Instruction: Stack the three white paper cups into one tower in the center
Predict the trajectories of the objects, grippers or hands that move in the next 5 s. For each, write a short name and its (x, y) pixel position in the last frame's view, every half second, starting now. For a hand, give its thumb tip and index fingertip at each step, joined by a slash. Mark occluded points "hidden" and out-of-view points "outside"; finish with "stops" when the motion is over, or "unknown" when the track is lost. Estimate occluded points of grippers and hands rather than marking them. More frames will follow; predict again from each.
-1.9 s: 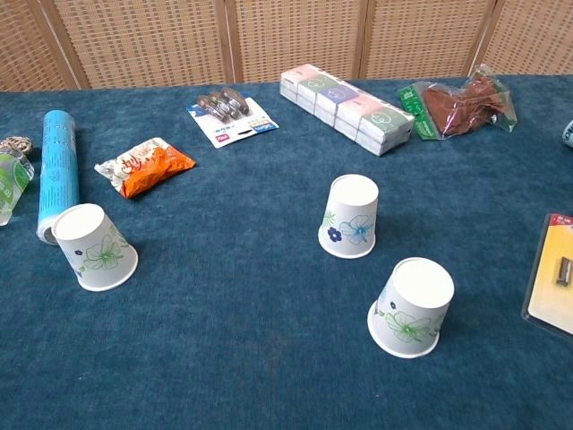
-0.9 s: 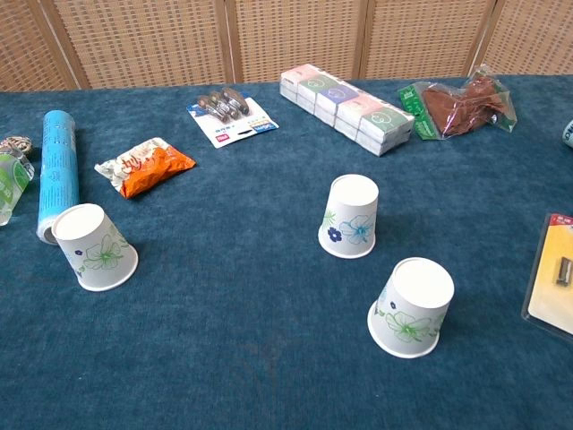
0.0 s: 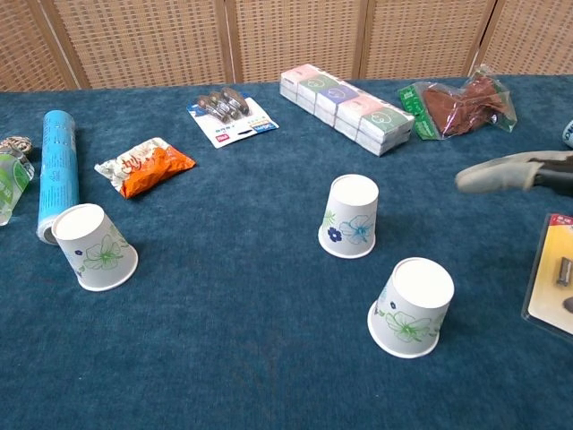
white paper cup with green flower: (410, 307) (410, 307) (410, 307) (410, 307) (411, 309) (414, 315) (393, 308) (352, 299) (343, 277) (346, 258) (352, 251)
right robot hand: (565, 305)/(457, 184) (498, 343)/(384, 238) (464, 348)/(355, 264) (455, 343)/(361, 283) (442, 337)/(379, 312) (427, 335)/(389, 324) (400, 324)/(369, 315) (354, 314)/(326, 307) (341, 290)/(316, 284) (341, 268)/(318, 264) (347, 260)/(325, 257)

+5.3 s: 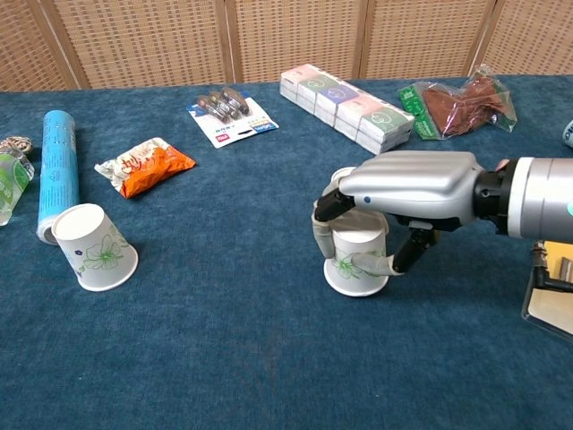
right robot hand: (353, 260)/(329, 257) (357, 259)/(327, 253) (358, 263)/(317, 250) (358, 264)/(310, 245) (360, 263)/(304, 238) (368, 263)/(306, 231) (373, 258)/(309, 226) (388, 242)/(321, 205) (431, 204)/(363, 155) (500, 156)/(435, 84) (548, 138)/(490, 59)

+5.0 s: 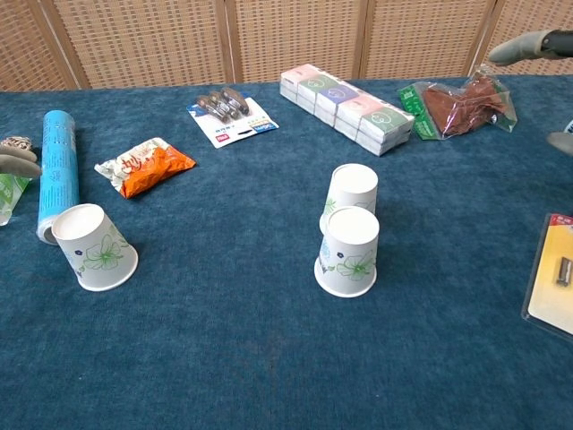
white paper cup with green flower: (95, 248) (95, 248) (98, 247) (120, 229) (148, 205) (251, 158) (325, 156) (354, 167) stops
right robot hand: (548, 138)/(490, 59) (571, 137)/(517, 56) (571, 136)/(532, 54) (571, 136)/(541, 53) (571, 135)/(549, 53) (571, 134)/(560, 48) outside outside outside outside outside
left robot hand: (0, 246)/(40, 172) (32, 257)/(93, 187) (73, 259)/(121, 203) (104, 239)/(147, 195) (133, 213)/(171, 181) (235, 164)/(275, 128) (313, 163)/(349, 128) (345, 175)/(380, 141) (350, 179)/(386, 145) (350, 179)/(387, 144) (346, 179)/(385, 142)

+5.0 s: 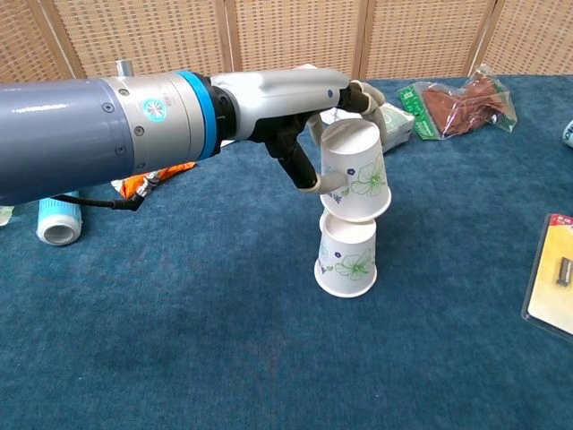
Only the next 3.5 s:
left robot hand: (346, 179)/(385, 142) (345, 185)/(387, 142) (346, 185)/(390, 135) (347, 187)/(397, 123) (333, 158)/(389, 85) (187, 131)/(253, 34) outside outside

